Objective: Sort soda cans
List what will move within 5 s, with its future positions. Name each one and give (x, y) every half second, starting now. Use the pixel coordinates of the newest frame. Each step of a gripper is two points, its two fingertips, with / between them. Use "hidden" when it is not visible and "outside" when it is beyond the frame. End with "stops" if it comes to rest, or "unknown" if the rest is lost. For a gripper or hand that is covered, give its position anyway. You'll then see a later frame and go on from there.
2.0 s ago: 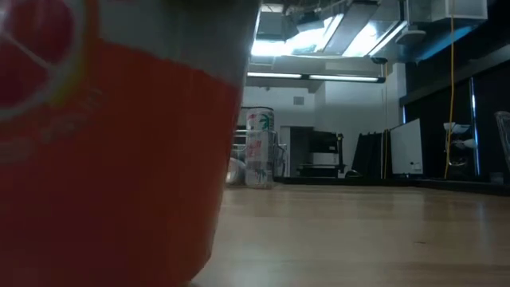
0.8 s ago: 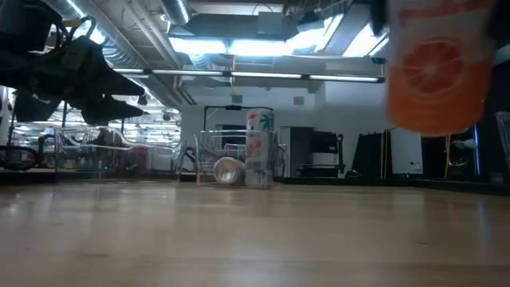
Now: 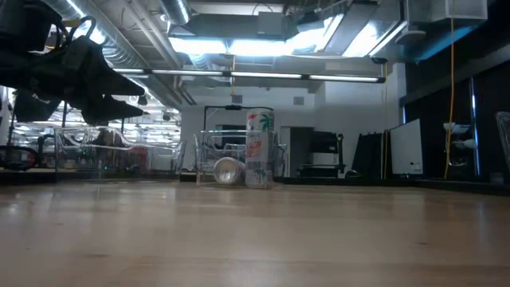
can with silver base: (229, 171) (229, 171) (229, 171) (229, 171) (229, 171) (229, 171) (229, 171) (229, 171) (229, 170) (229, 170) (218, 168)
right gripper: outside outside outside outside outside (363, 26)/(412, 39) (272, 82)/(293, 103) (252, 123)/(265, 141) (252, 132)/(262, 146) (252, 142)/(258, 151) (253, 147)/(257, 154)

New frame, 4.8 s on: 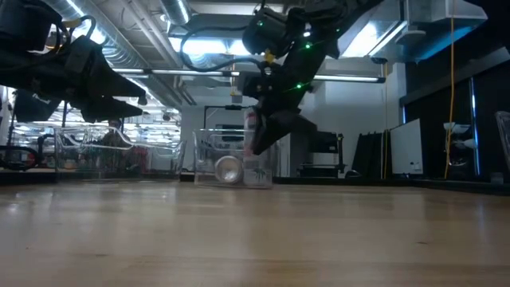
clear plastic bin: (236, 159) (231, 157) (235, 154) (243, 148) (265, 137) (293, 123) (287, 121) stops
white Celsius Peach Vibe can: (257, 147) (252, 143) (259, 141) (275, 133) (311, 120) (357, 102) (351, 102) stops
can with silver base: (229, 170) (208, 167) (207, 170) (206, 169) (212, 171) (216, 172) (206, 172) stops
slim silver and blue can: hidden (239, 150) (245, 151) (254, 147) (271, 138) (296, 124) (288, 124) stops
slim turquoise can: hidden (232, 151) (237, 153) (241, 149) (250, 143) (260, 137) (254, 137) stops
left gripper: (146, 93)/(143, 112) (146, 93)/(143, 112) (146, 93)/(143, 112) (146, 93)/(143, 112) (146, 93)/(143, 112) (147, 93)/(145, 112) (147, 95)/(144, 113) (147, 96)/(144, 114) (147, 96)/(144, 114) (157, 53)/(142, 74) (178, 47)/(151, 66)
right gripper: (252, 147)/(257, 154) (256, 147)/(260, 153) (264, 141)/(271, 148) (284, 130)/(293, 137) (331, 104)/(345, 111) (402, 33)/(422, 40) (392, 32)/(411, 40) outside outside outside outside

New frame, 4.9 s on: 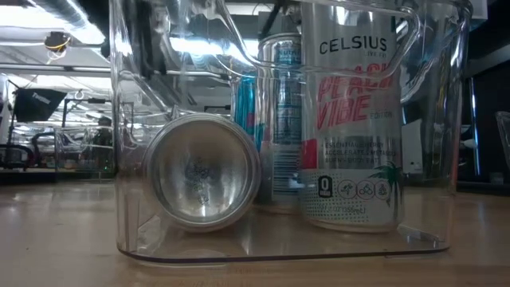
left gripper: (177, 48)/(151, 68) (181, 42)/(151, 59) (185, 36)/(151, 49) (147, 44)/(112, 57) outside outside outside outside outside outside outside

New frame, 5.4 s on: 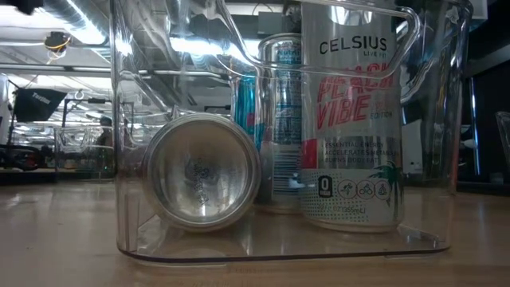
red soda can: hidden (52, 71) (142, 64) (158, 94) (162, 110) hidden hidden hidden hidden hidden hidden
left gripper: (29, 14)/(60, 0) (49, 52)/(79, 47) (134, 54)/(163, 52) (166, 85)/(149, 81) (171, 107)/(155, 102) (174, 120)/(159, 116) (177, 119)/(160, 115) (179, 106)/(154, 101) (177, 89)/(150, 80) outside outside

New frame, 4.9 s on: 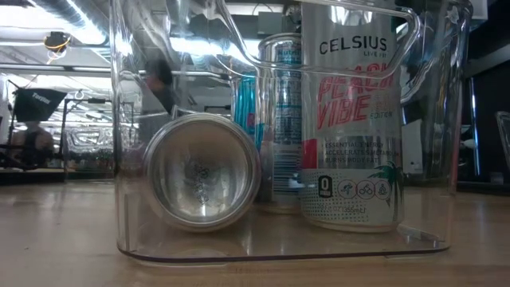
red soda can: hidden hidden hidden hidden hidden hidden hidden (104, 59) (147, 83) (150, 113) (153, 135)
left gripper: outside outside outside outside outside outside outside (112, 49)/(92, 44) (154, 76)/(137, 71) (159, 100)/(145, 95) (166, 114)/(149, 108)

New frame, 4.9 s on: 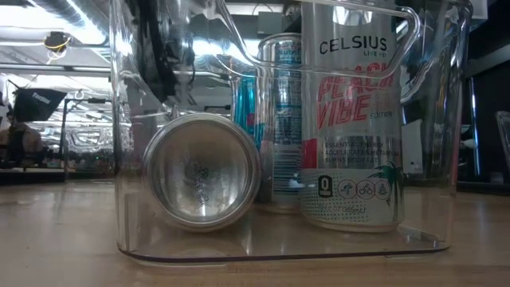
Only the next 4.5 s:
red soda can: (153, 134) (153, 140) (154, 146) stops
left gripper: (165, 113)/(149, 108) (168, 116)/(150, 110) (172, 119)/(151, 112) (171, 112)/(148, 104) (166, 89)/(140, 81) outside outside outside outside outside

